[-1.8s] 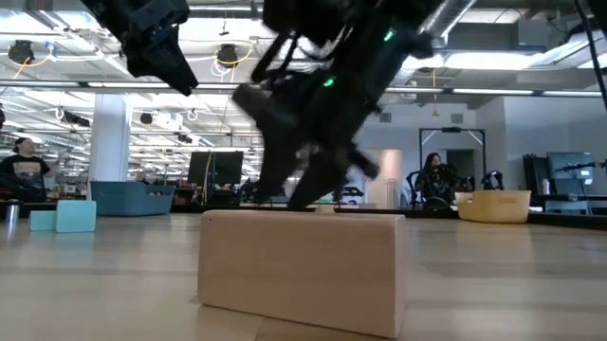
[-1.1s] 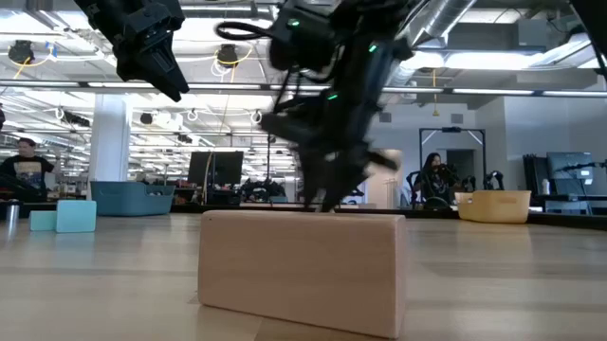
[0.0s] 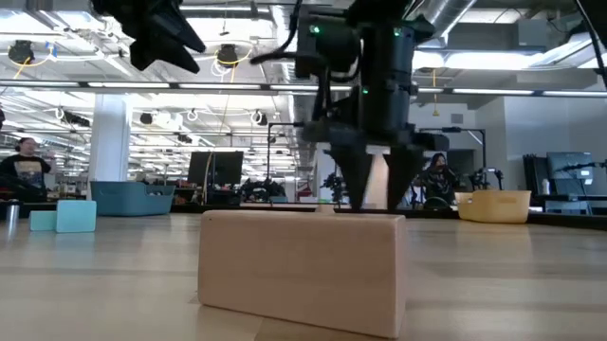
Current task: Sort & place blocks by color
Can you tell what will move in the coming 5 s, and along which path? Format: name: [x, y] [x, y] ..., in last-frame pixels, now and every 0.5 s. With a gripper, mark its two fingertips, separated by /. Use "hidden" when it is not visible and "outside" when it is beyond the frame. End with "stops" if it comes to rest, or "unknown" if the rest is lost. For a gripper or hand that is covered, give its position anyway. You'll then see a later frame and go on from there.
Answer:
flat purple block: hidden hidden [402, 177] [419, 147] hidden hidden hidden hidden hidden hidden hidden
robot's left gripper: [198, 68]/[203, 49] [191, 53]/[195, 34] [191, 59]/[193, 45] [199, 90]/[206, 82] [217, 93]/[228, 85] [217, 98]/[227, 88] [223, 92]/[230, 79] [255, 50]/[253, 27] [302, 32]/[303, 3] [296, 4]/outside [284, 15]/outside
robot's right gripper: [364, 210]/[398, 207] [372, 234]/[388, 233] [411, 179]/[417, 177] [427, 149]/[432, 147] [481, 178]/[487, 176] [478, 184]/[498, 176] [410, 104]/[434, 116] [440, 32]/[458, 59] [516, 61]/[525, 88] [530, 28]/[528, 62] outside

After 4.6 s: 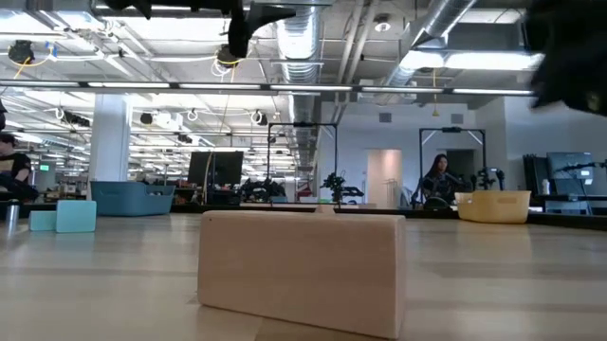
teal triangular block: hidden hidden hidden hidden hidden hidden [604, 226] [511, 144] [428, 42] [383, 18] [363, 21]
robot's left gripper: [295, 13]/outside [271, 35]/[285, 0] [263, 50]/[281, 11] [264, 46]/[281, 5] [264, 45]/[281, 3] [264, 47]/[281, 7] [271, 62]/[288, 28] [281, 60]/[298, 20] [337, 46]/outside [341, 25]/outside [345, 38]/outside
robot's right gripper: [530, 87]/[534, 108] outside outside outside outside outside outside [558, 163]/[544, 168] [415, 37]/[416, 50] [374, 12]/[371, 25] [369, 26]/[366, 34]

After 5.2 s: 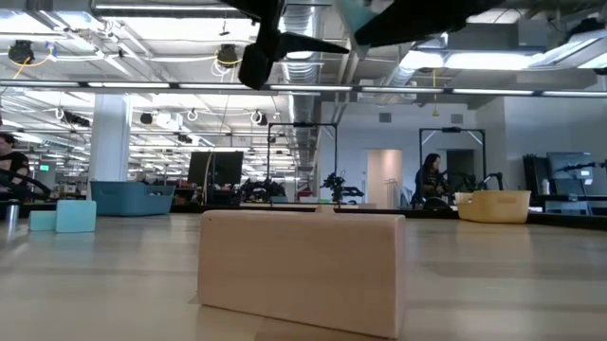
teal triangular block: [359, 23] [354, 28] [349, 34] [344, 41] [342, 39] [335, 39] [271, 66] [205, 122] [161, 188] hidden hidden
robot's left gripper: [350, 51]/[369, 5] [356, 52]/[363, 36] [352, 68]/[371, 21] [355, 64]/[369, 31] [357, 60]/[367, 35] [363, 48]/[368, 32] [303, 79]/[310, 69] [181, 142]/[188, 143] [156, 183]/[167, 187] [241, 149]/[251, 144] [292, 118]/[302, 108]
robot's right gripper: [362, 38]/[359, 42] [351, 51]/[351, 50] [343, 56]/[345, 51] [345, 53]/[347, 47] [347, 51]/[349, 44] [339, 41]/[341, 41] [342, 60]/[351, 64] [368, 117]/[385, 123] [369, 129]/[388, 140] [365, 121]/[382, 135] [397, 85]/[407, 98]

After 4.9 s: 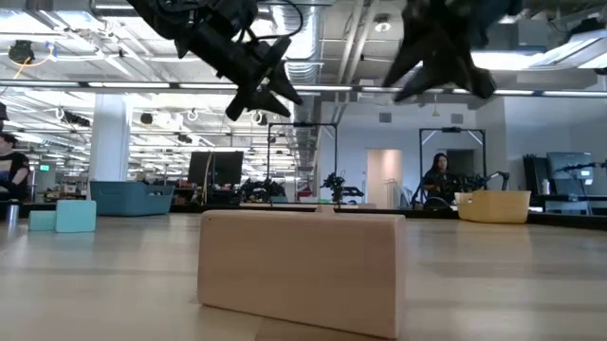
teal cube block: [76, 216] [76, 216] [76, 216] [76, 216] [76, 216] [76, 216] [117, 203] [154, 173] hidden hidden hidden
small teal wedge block: [44, 221] [44, 221] [44, 221] [44, 221] [42, 221] [33, 221] [26, 221] stops
robot's left gripper: [289, 114]/[299, 105] [315, 148]/[328, 142] [263, 192]/[271, 193] [191, 174]/[200, 170] [91, 197]/[96, 194] [62, 228]/[63, 229] [119, 214]/[121, 214] [161, 166]/[165, 168] [132, 165]/[144, 169] [163, 166]/[169, 163] [100, 188]/[81, 180]
robot's right gripper: [384, 88]/[395, 102] [412, 104]/[423, 113] [446, 122]/[468, 133] [468, 134]/[488, 142] [429, 116]/[445, 129] [424, 111]/[440, 126] [408, 101]/[424, 118] [398, 103]/[413, 117] [395, 108]/[409, 121] [400, 113]/[414, 124] [404, 116]/[415, 126]

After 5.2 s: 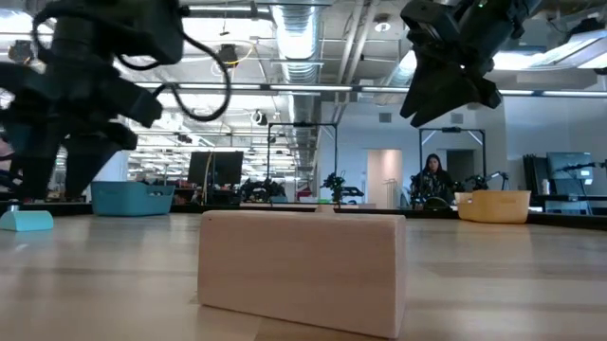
small teal wedge block: [26, 221] [28, 221] [92, 207] [170, 189] [230, 173] [215, 163] [190, 159] hidden hidden hidden hidden
robot's left gripper: [68, 198]/[36, 195] [59, 217]/[19, 219] [53, 235]/[13, 240] [173, 222]/[169, 222] [249, 161]/[253, 159] [236, 150]/[241, 148] [190, 160]/[196, 160] [150, 179]/[159, 181] [159, 155]/[176, 158] [250, 87]/[263, 77] [257, 78]/[270, 67]
robot's right gripper: [401, 115]/[413, 125] [397, 115]/[407, 125] [401, 113]/[411, 124] [397, 104]/[408, 117] [418, 131]/[432, 145] [412, 103]/[425, 115] [407, 123]/[420, 130] [411, 109]/[422, 116] [442, 90]/[452, 101] [546, 89]/[555, 107] [539, 59]/[540, 87]

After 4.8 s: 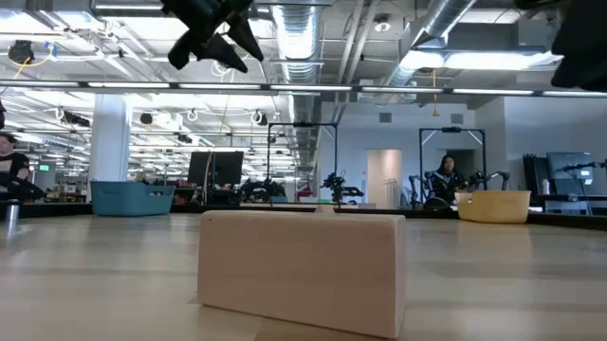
robot's left gripper: [247, 71]/[261, 62] [279, 55]/[290, 39] [214, 46]/[218, 39] [140, 28]/[135, 16] [98, 7]/outside [29, 30]/[4, 3] [73, 51]/[32, 2] [204, 4]/outside outside outside [242, 1]/outside
robot's right gripper: [558, 52]/[558, 84] [561, 85]/[560, 111] [467, 110]/[478, 122] [444, 97]/[459, 104] outside outside outside outside outside outside outside

